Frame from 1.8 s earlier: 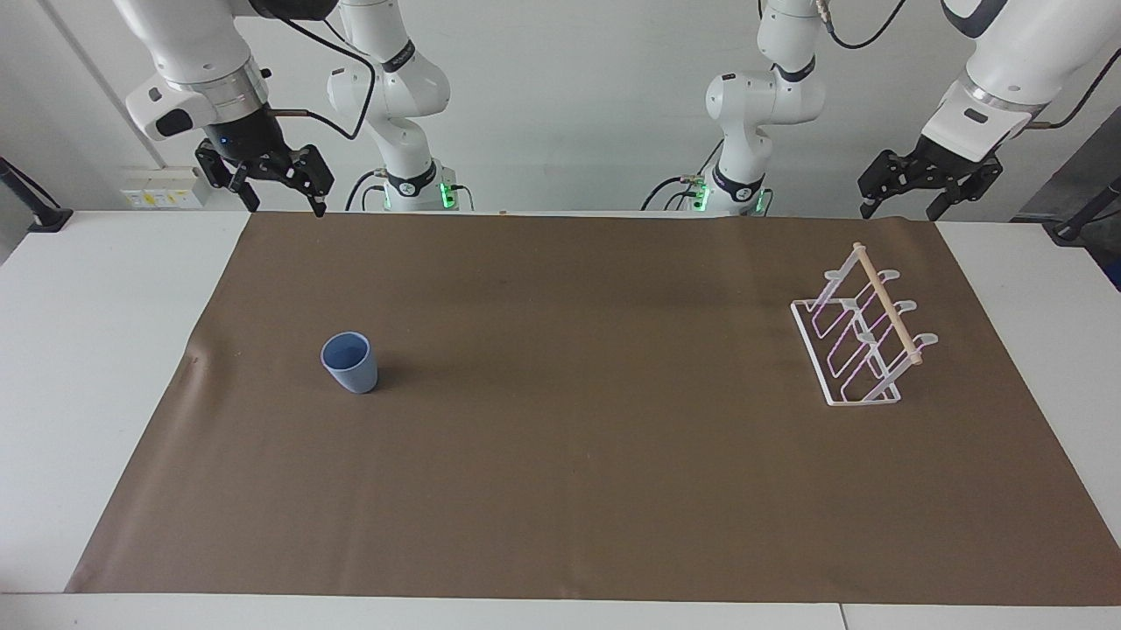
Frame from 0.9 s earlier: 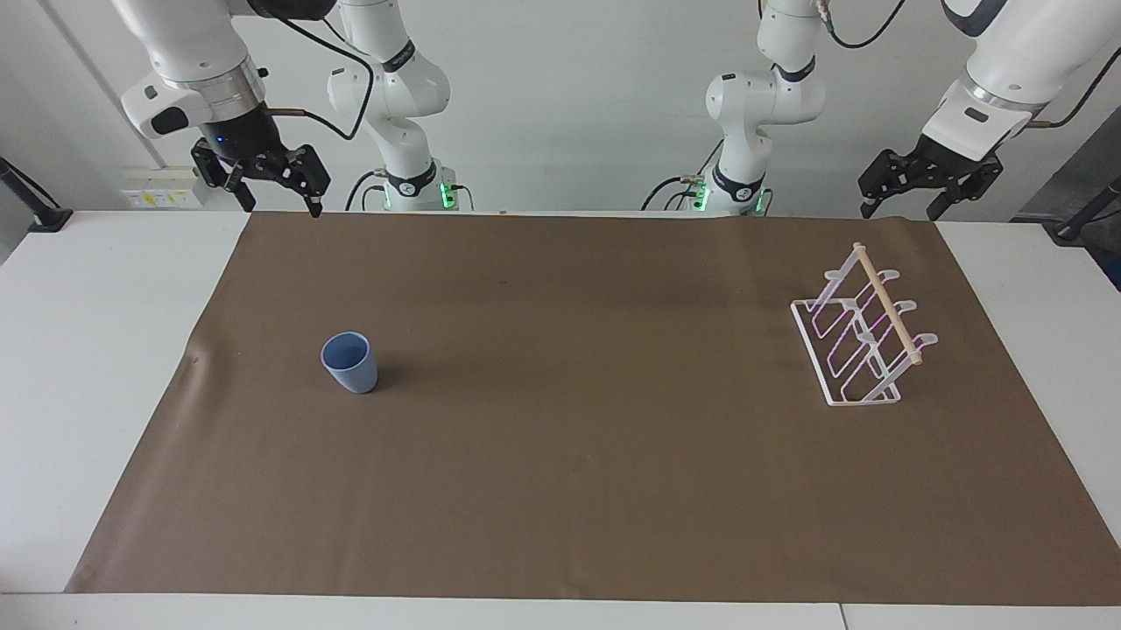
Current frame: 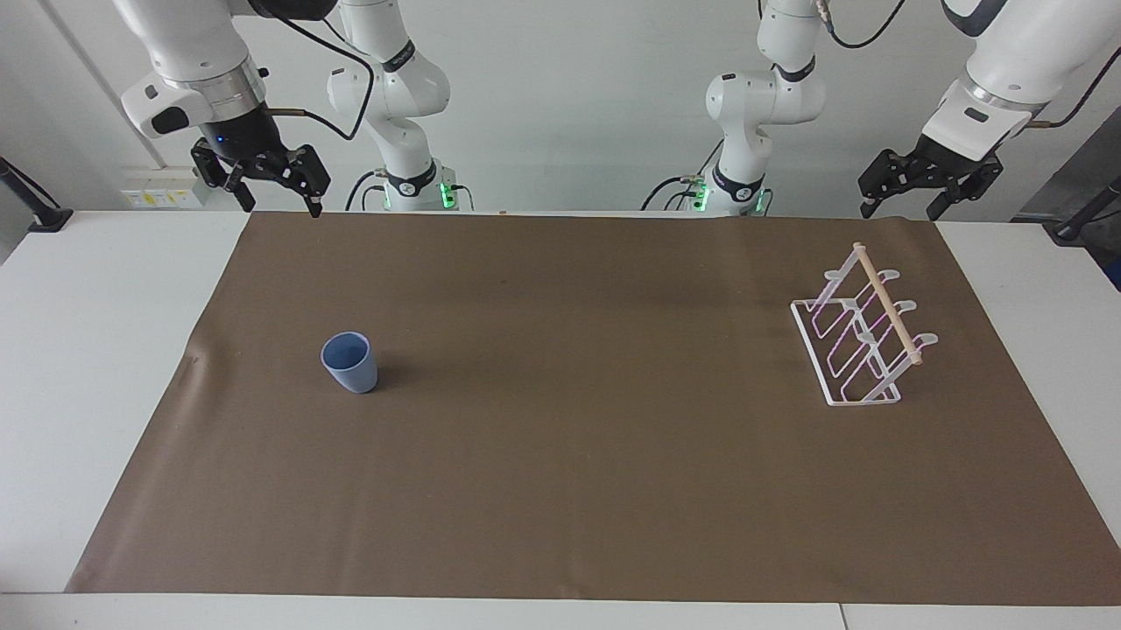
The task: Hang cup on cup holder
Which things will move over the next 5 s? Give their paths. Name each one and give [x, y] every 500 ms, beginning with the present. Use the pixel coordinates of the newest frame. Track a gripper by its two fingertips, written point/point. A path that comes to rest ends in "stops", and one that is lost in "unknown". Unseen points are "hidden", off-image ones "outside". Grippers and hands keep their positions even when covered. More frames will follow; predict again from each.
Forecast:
blue cup: [350, 362] [350, 362] [350, 362] [350, 362] [350, 362] [350, 362] [350, 362] [352, 364] [350, 359] [365, 342] [490, 269]
robot's left gripper: [868, 212]/[930, 213] [863, 209]/[925, 210] [859, 207]/[921, 209] [848, 205]/[910, 208] [840, 204]/[903, 209] [844, 209]/[909, 217] [852, 214]/[917, 222] [866, 215]/[931, 221] [895, 216]/[959, 218] [914, 210]/[977, 210] [924, 184]/[989, 183]
robot's right gripper: [253, 208]/[315, 213] [258, 211]/[320, 215] [252, 220]/[315, 225] [262, 305]/[320, 305] [271, 353]/[326, 349] [282, 357]/[336, 353] [307, 363]/[343, 360] [330, 363]/[332, 363] [330, 351]/[332, 350] [379, 315]/[381, 314] [485, 280]/[487, 278]

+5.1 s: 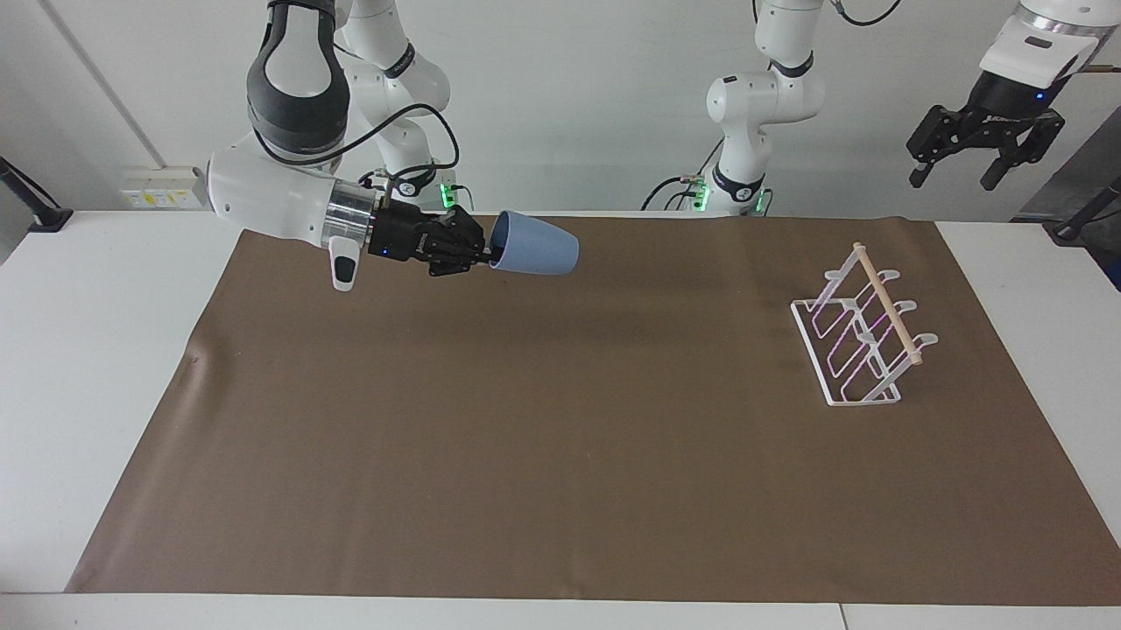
blue cup: [532, 245] [553, 217] [601, 192] [618, 189] [620, 192] stops
robot's left gripper: [920, 182]/[986, 183] [825, 174]/[894, 191] [749, 165]/[803, 197] [692, 164]/[729, 201] [679, 155]/[708, 192] [668, 160]/[694, 198] [657, 166]/[684, 206] [642, 172]/[671, 212] [626, 175]/[657, 215] [615, 179]/[643, 219] [615, 177]/[640, 215]
robot's right gripper: [502, 265]/[503, 263] [546, 223]/[546, 221] [578, 210]/[578, 208] [599, 206]/[599, 205] [598, 209]/[598, 207] [603, 210]/[603, 208] stops

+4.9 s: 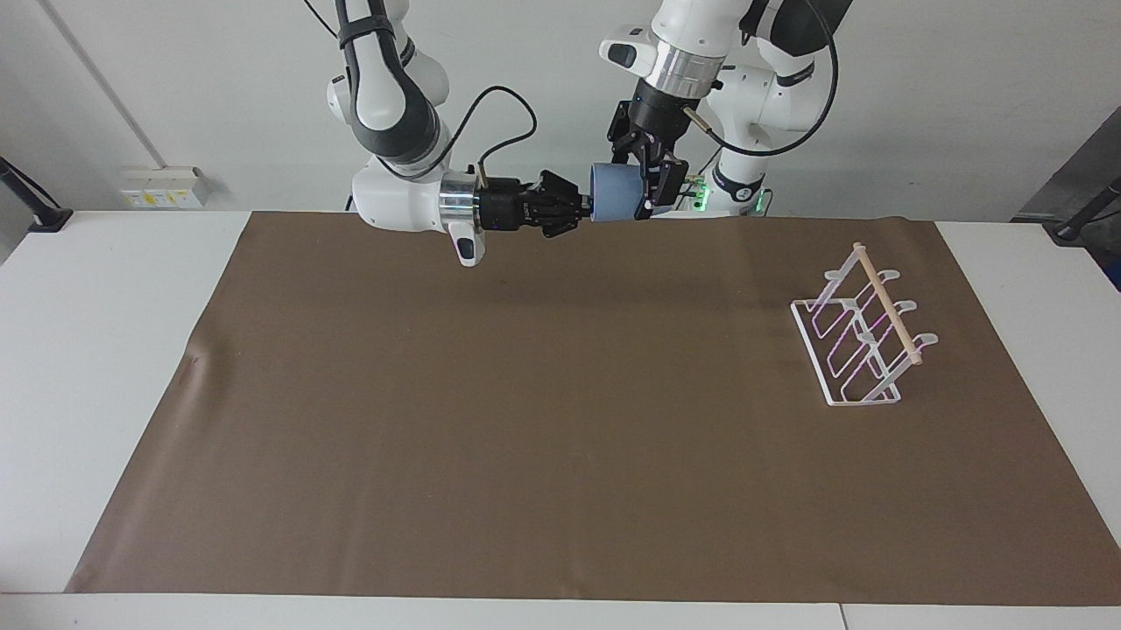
blue cup: [629, 193] [625, 191] [624, 194] [636, 198] [711, 227] [741, 246] [791, 255] [794, 252] [799, 250] [811, 250] [822, 252]
robot's left gripper: [615, 178]/[640, 215] [616, 179]/[639, 214] [623, 184]/[646, 217] [652, 189]/[677, 221] [710, 216]/[742, 244] [779, 243]/[810, 267] [777, 237]/[801, 265] [792, 235]/[812, 264] [800, 231]/[817, 262] [813, 231]/[828, 264] [827, 233]/[843, 266]
robot's right gripper: [609, 208]/[610, 206] [604, 209]/[605, 203] [567, 225]/[575, 190] [481, 269]/[509, 241] [393, 305]/[439, 290] [341, 303]/[396, 299] [263, 236]/[323, 240] [251, 212]/[312, 217] stops

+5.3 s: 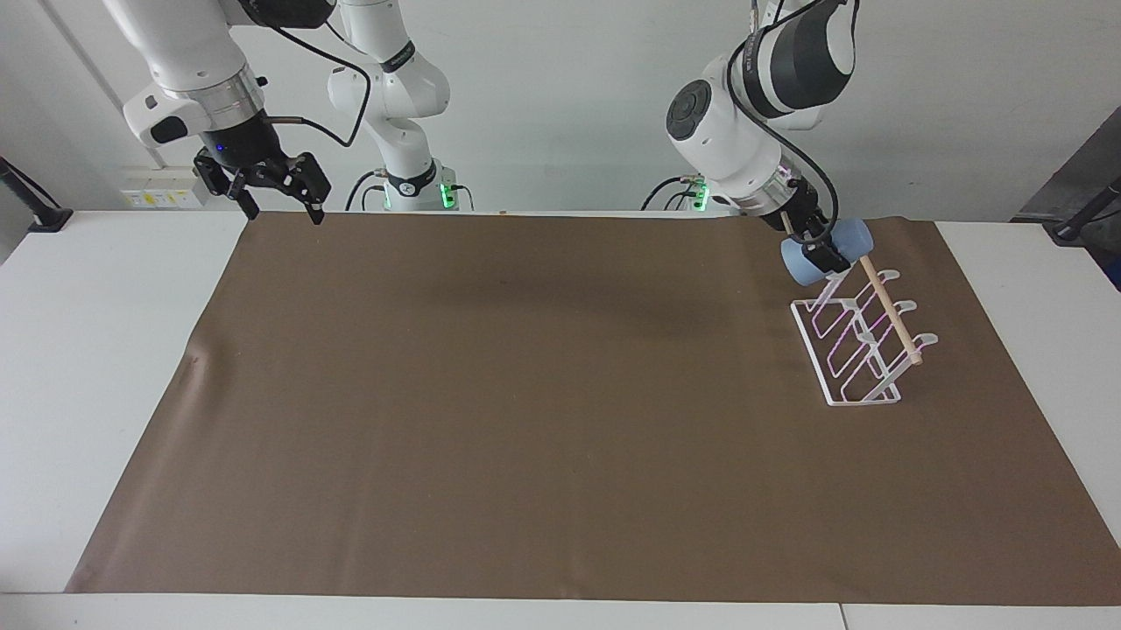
blue cup: [825, 252] [816, 250] [836, 250] [872, 247] [890, 257] [872, 284] [896, 312] [892, 325] [867, 334] [858, 359] [849, 352]
robot's left gripper: [829, 232]/[843, 266] [825, 233]/[835, 266] [831, 235]/[842, 269] [882, 225]/[891, 261] [900, 234]/[911, 270] [879, 262]/[890, 297] [906, 291]/[918, 327] [894, 306]/[906, 340] [883, 305]/[896, 341] [882, 300]/[896, 339] [878, 260]/[908, 297]

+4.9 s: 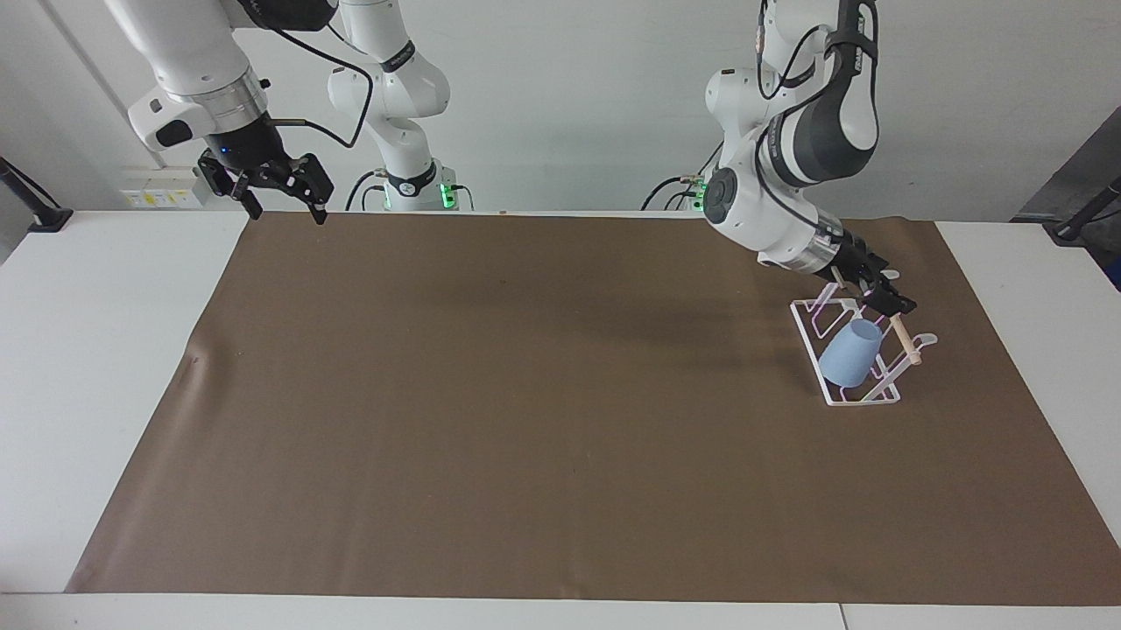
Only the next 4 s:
robot's left gripper: [886, 267]/[912, 306] [871, 240]/[921, 269] [856, 210]/[919, 224] [840, 211]/[902, 221] [843, 209]/[903, 220] [853, 215]/[917, 224] [864, 224]/[931, 232] [862, 220]/[926, 227] [861, 208]/[926, 216]

